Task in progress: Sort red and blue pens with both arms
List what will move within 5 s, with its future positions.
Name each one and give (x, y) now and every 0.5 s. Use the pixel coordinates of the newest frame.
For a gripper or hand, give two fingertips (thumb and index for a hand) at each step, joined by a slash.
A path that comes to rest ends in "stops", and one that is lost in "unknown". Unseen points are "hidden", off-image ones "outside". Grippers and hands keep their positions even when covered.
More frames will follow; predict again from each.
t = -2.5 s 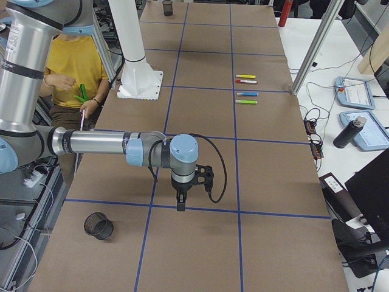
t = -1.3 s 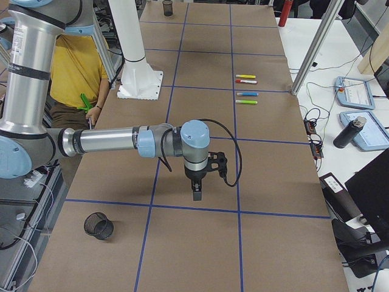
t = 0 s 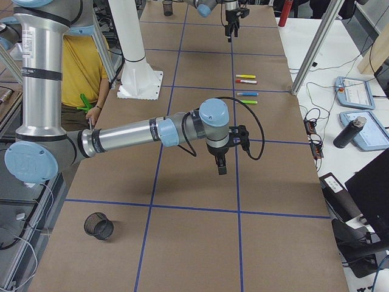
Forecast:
red and white pen: (246, 82) (246, 82) (246, 82) (246, 82) (246, 82) (246, 82) (246, 82) (247, 79) (249, 75) (247, 61) (244, 40)
green-handled reacher stick: (92, 144) (92, 144) (92, 144) (92, 144) (92, 144) (92, 144) (92, 144) (89, 144) (86, 145) (82, 145) (79, 146)
hand on the right: (86, 117)/(89, 123) (86, 117)/(89, 123) (86, 117)/(89, 123) (86, 117)/(89, 123) (86, 117)/(89, 123) (86, 117)/(89, 123) (86, 117)/(89, 123) (84, 117)/(87, 123) (82, 116)/(85, 123) (79, 116)/(82, 122) (76, 115)/(79, 121)
robot's left gripper: (234, 37)/(228, 41) (235, 53)/(232, 59) (236, 66)/(236, 73) (239, 76)/(239, 83) (238, 79)/(237, 84) (238, 80)/(237, 83) (238, 80)/(237, 83) (237, 80)/(237, 82) (239, 77)/(238, 78) (240, 67)/(240, 68) (236, 44)/(236, 46)

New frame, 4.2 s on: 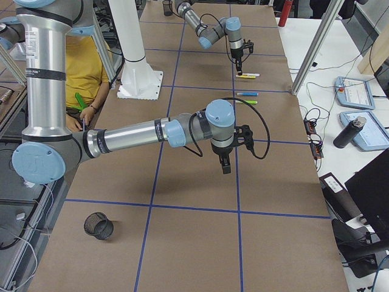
red and white pen: (249, 74) (246, 53) (242, 32) (239, 11) hidden hidden hidden hidden hidden hidden hidden
green-handled reacher stick: (84, 145) (81, 146) (78, 146) (74, 147) (69, 150) (66, 152) stops
hand on the left: (81, 126)/(79, 131) (79, 125)/(77, 131) (77, 124)/(75, 130) (76, 124)/(74, 130) stops
hand on the right: (81, 116)/(84, 123) (78, 115)/(81, 122) (75, 114)/(78, 121) (72, 113)/(76, 120) (71, 113)/(73, 119) stops
robot's left gripper: (239, 74)/(239, 75) (239, 60)/(240, 61) (233, 33)/(233, 35) (229, 10)/(229, 12) outside outside outside outside outside outside outside
robot's right gripper: (221, 151)/(226, 170) (222, 151)/(226, 170) (222, 151)/(226, 170) (222, 151)/(226, 170) (223, 149)/(228, 168) (224, 148)/(228, 167) (223, 148)/(228, 167) (224, 148)/(228, 167) (225, 146)/(229, 166) (226, 144)/(230, 164) (227, 143)/(232, 162)

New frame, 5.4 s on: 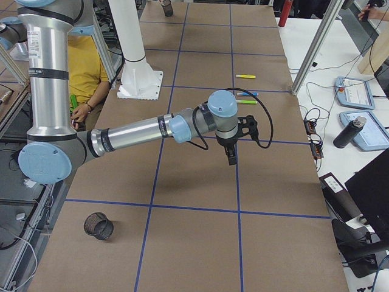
hand on the left: (74, 123)/(72, 130) (74, 123)/(72, 130) (74, 123)/(72, 130) (74, 123)/(72, 130) (74, 123)/(72, 130) outside outside (72, 111)/(71, 116) (69, 63)/(72, 66) (62, 44)/(70, 44) (53, 43)/(66, 39)
robot's right gripper: (227, 143)/(232, 162) (228, 142)/(232, 161) (228, 142)/(233, 161) (228, 143)/(233, 162) (227, 145)/(232, 164) (227, 144)/(232, 162) (233, 123)/(237, 140) (235, 95)/(237, 109) (239, 82)/(240, 94) (242, 85)/(243, 95) (239, 88)/(240, 97)

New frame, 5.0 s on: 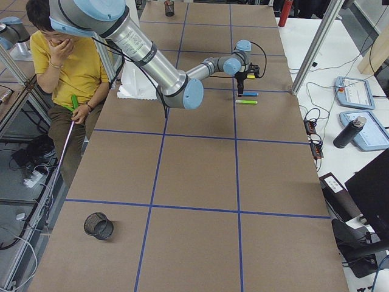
blue pen: (247, 94) (247, 94) (247, 94) (247, 94) (247, 94) (249, 91) (250, 87) (250, 84) (249, 81) (248, 80) (241, 105)
hand on the left: (52, 43)/(66, 39) (71, 87)/(75, 92) (79, 106)/(79, 113) (80, 107)/(78, 114) (81, 108)/(77, 115) (81, 108)/(77, 116) (82, 108)/(78, 116) (82, 108)/(78, 116) (82, 108)/(79, 116) (83, 108)/(79, 116) outside
robot's right gripper: (238, 88)/(239, 97) (237, 91)/(237, 97) (236, 93)/(237, 96) (236, 93)/(237, 97) (237, 94)/(237, 96) (237, 94)/(237, 95) (240, 86)/(240, 88) (243, 74)/(243, 76) (238, 72)/(238, 74) (234, 79)/(235, 81) (227, 96)/(227, 99)

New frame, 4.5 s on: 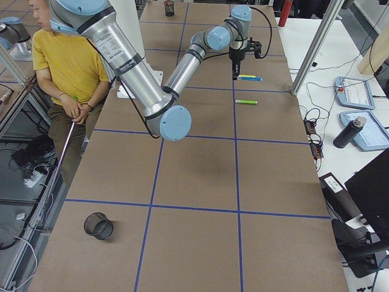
blue pen: (248, 78) (241, 103) (229, 132) (203, 169) (167, 180) (130, 189) (106, 196) (103, 200) (99, 203) (94, 206) (88, 209)
green-handled reacher stick: (63, 153) (63, 153) (62, 154) (61, 154) (60, 155) (58, 155) (57, 155) (55, 155) stops
hand on the left: (83, 108)/(79, 116) outside outside (74, 114)/(75, 119) outside outside outside outside outside outside (56, 39)/(64, 42)
hand on the right: (75, 114)/(74, 120) outside outside (76, 113)/(77, 120) (77, 112)/(78, 119) (78, 112)/(79, 118) (78, 111)/(79, 117) (78, 109)/(79, 115) stops
robot's right gripper: (235, 78)/(235, 80) (228, 95)/(228, 97) (218, 129)/(218, 132) (186, 168)/(187, 172) (135, 190)/(133, 194) (108, 185)/(105, 188) (102, 175)/(99, 176) (102, 180)/(99, 181) (97, 185)/(94, 186) (91, 188)/(88, 188) (86, 190)/(83, 190)

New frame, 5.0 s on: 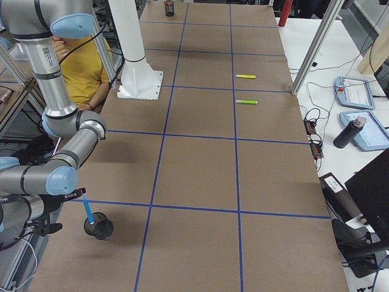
blue pen: (88, 209) (88, 212) (89, 215) (91, 219) (97, 223) stops
green-handled reacher stick: (53, 155) (53, 155) (53, 155) (53, 155) (53, 155) (54, 154) (54, 154) (55, 153) (71, 147) (87, 140) (104, 134)
hand on the left: (56, 39)/(64, 42) (56, 39)/(64, 43) (57, 40)/(64, 43) (61, 45)/(68, 48) (68, 56)/(74, 58) (70, 72)/(75, 74) (70, 89)/(74, 93) (71, 106)/(73, 111) (73, 107)/(75, 113) (75, 107)/(77, 115) (77, 108)/(80, 117)
robot's right gripper: (86, 190)/(83, 191) (85, 199)/(82, 199) (86, 198)/(83, 199) (88, 198)/(84, 198) (91, 199)/(76, 201) (90, 204)/(74, 207) (93, 213)/(76, 217) (102, 224)/(83, 230) (120, 231)/(99, 241) (143, 228)/(123, 243) (164, 217)/(147, 237)

